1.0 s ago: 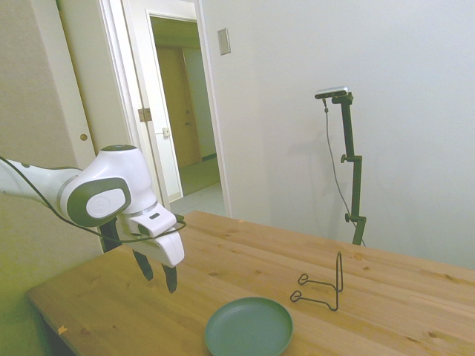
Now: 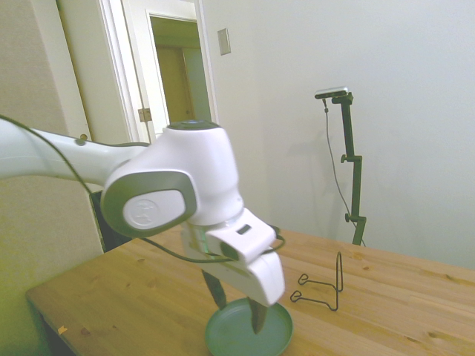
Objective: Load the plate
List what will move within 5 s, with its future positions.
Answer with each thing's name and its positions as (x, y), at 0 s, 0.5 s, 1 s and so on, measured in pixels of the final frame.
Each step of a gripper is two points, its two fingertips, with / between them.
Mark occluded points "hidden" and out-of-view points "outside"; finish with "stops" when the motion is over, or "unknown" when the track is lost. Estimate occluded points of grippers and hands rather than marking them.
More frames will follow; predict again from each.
green plate: (249, 330) (249, 330) (249, 330) (248, 330) (245, 329) (242, 328) (250, 312) (276, 274) (278, 241) (296, 225) (326, 217)
robot gripper: (223, 309)/(257, 333) (264, 323)/(303, 352) (256, 332)/(292, 355) (253, 334)/(279, 355) (256, 337)/(272, 354) (263, 341)/(271, 350) (275, 322)/(279, 326) (296, 270)/(300, 273) (291, 226)/(295, 227) (305, 205)/(309, 205) (336, 195)/(340, 194)

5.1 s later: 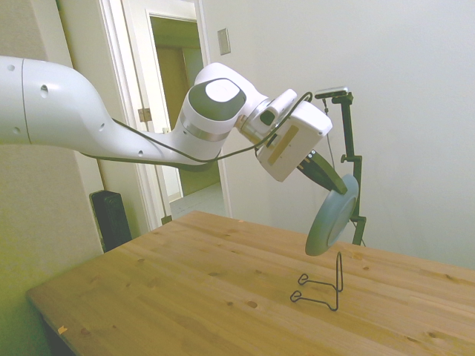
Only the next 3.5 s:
green plate: (332, 216) (323, 217) (319, 237) (318, 247) (319, 254) (320, 261) stops
robot gripper: (341, 194)/(346, 192) (328, 194)/(332, 193) (324, 214)/(328, 213) (321, 225)/(326, 223) (323, 232)/(327, 231) (324, 239)/(328, 237) (325, 241)/(330, 240) (310, 230)/(321, 222)

